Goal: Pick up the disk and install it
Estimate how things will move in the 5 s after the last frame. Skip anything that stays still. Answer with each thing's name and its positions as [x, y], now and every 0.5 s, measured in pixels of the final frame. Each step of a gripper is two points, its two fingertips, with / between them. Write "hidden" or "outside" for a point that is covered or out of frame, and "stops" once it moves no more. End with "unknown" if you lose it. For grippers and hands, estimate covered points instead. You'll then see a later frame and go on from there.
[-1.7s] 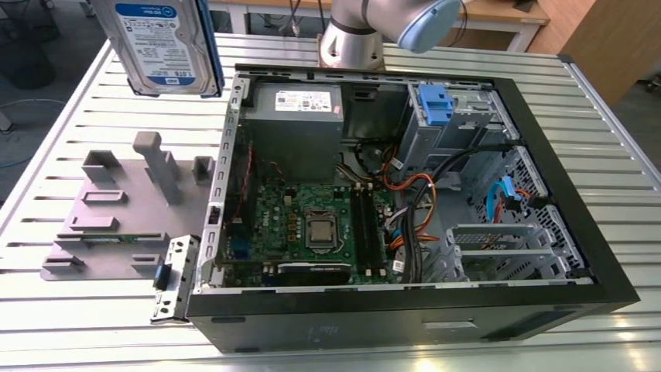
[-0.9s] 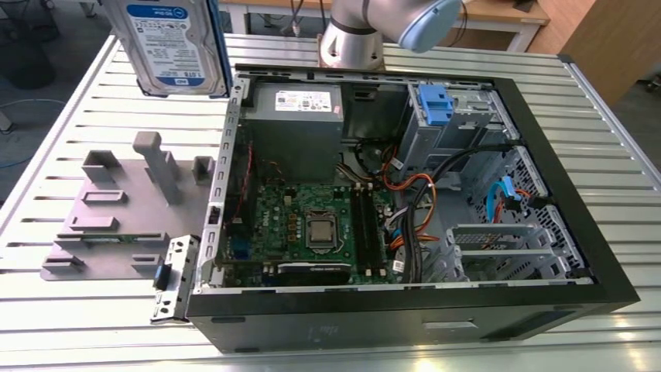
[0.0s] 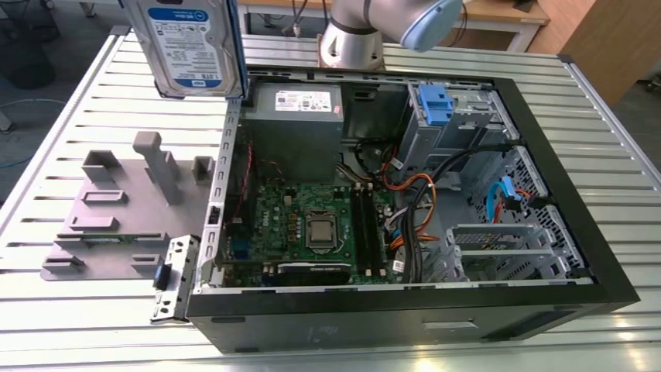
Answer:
hard disk in blue caddy: [188, 39] [197, 41] [207, 43] [216, 43] [222, 45] [229, 46] [236, 48] [236, 46] [236, 45] [236, 44] [236, 38]
gripper: outside/[171, 0] outside/[184, 2] outside/[195, 5] outside/[205, 7] outside/[212, 8] outside/[220, 10] outside/[228, 11] outside/[236, 12] outside/[237, 12] outside/[232, 10] outside

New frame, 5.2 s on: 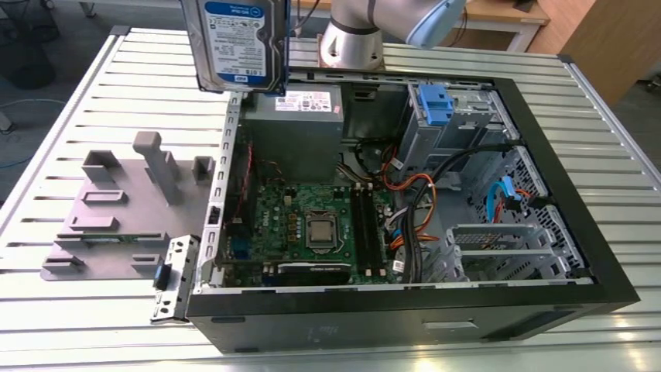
hard disk in blue caddy: [237, 34] [253, 35] [273, 37] [293, 39] [314, 40] [335, 42] [354, 44] [368, 46] [374, 48] [375, 50] [377, 54]
gripper: outside outside outside outside/[294, 2] outside/[317, 5] outside/[339, 8] outside/[360, 10] outside/[379, 12] [379, 1]/[381, 14] [380, 3]/[382, 17] [381, 7]/[384, 21]

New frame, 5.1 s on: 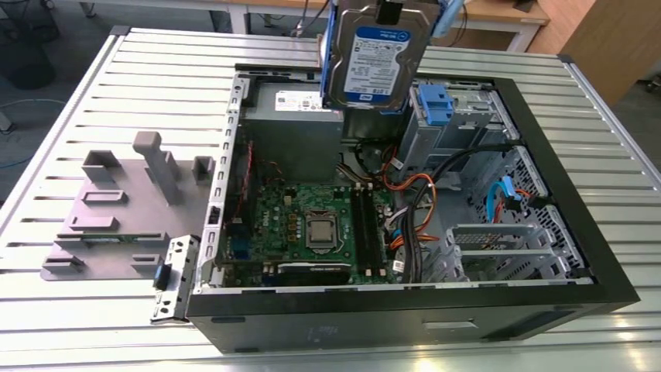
hard disk in blue caddy: [377, 55] [378, 58] [380, 61] [381, 64] [382, 65] [382, 67] [382, 69] [383, 71] [383, 74] [384, 79] [385, 84]
gripper: [382, 8]/[384, 22] [383, 13]/[386, 27] [384, 17]/[387, 31] [385, 20]/[388, 34] [385, 22]/[388, 37] [385, 24]/[388, 39] [386, 25]/[389, 40] [386, 27]/[389, 42] [387, 31]/[390, 47] [388, 37]/[391, 53] [389, 42]/[392, 58]

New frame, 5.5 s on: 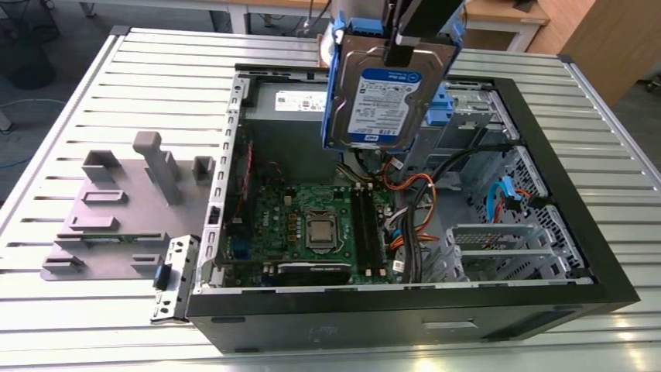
hard disk in blue caddy: [386, 89] [387, 94] [388, 100] [390, 107] [392, 115] [393, 122] [395, 130] [397, 137] [398, 146] [399, 154] [402, 162]
gripper: [390, 47]/[393, 64] [391, 52]/[394, 69] [392, 58]/[395, 76] [393, 66]/[397, 84] [395, 73]/[399, 92] [396, 81]/[400, 100] [398, 89]/[402, 109] [400, 97]/[404, 117] [401, 104]/[406, 126] [403, 112]/[408, 134] [405, 121]/[410, 143]

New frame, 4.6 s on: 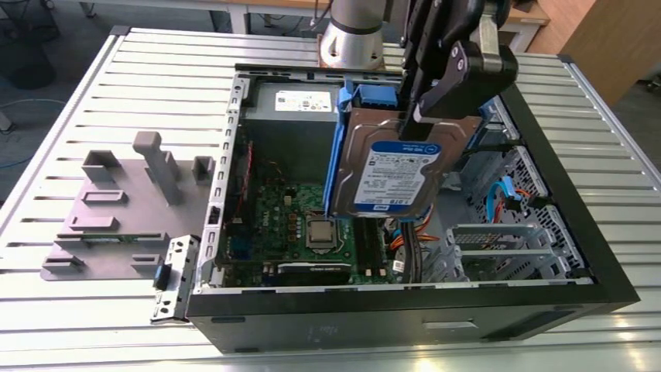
hard disk in blue caddy: [400, 156] [402, 164] [406, 168] [412, 169] [419, 171] [425, 173] [428, 172] [431, 172] [434, 172] [440, 172] [462, 172]
gripper: [404, 114]/[409, 136] [405, 122]/[411, 145] [406, 126]/[412, 149] [414, 127]/[420, 150] [425, 128]/[431, 151] [428, 132]/[435, 155] [428, 132]/[435, 156] [428, 130]/[435, 154] [431, 130]/[437, 153] [447, 130]/[454, 154] [470, 131]/[479, 155]

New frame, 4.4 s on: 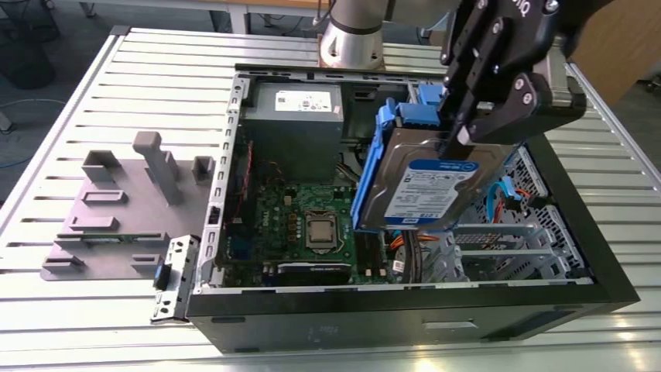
hard disk in blue caddy: [436, 172] [458, 172] [479, 173] [501, 174] [508, 177] [516, 180] [523, 183] [531, 186] [538, 187] [544, 188] [544, 189]
gripper: [443, 130]/[450, 154] [465, 131]/[473, 154] [489, 132]/[499, 155] [515, 133]/[526, 156] [536, 134]/[548, 157] [548, 141]/[561, 165] [550, 145]/[563, 169] [552, 148]/[565, 171] [563, 149]/[576, 173] [569, 150]/[583, 174] [568, 152]/[582, 176]

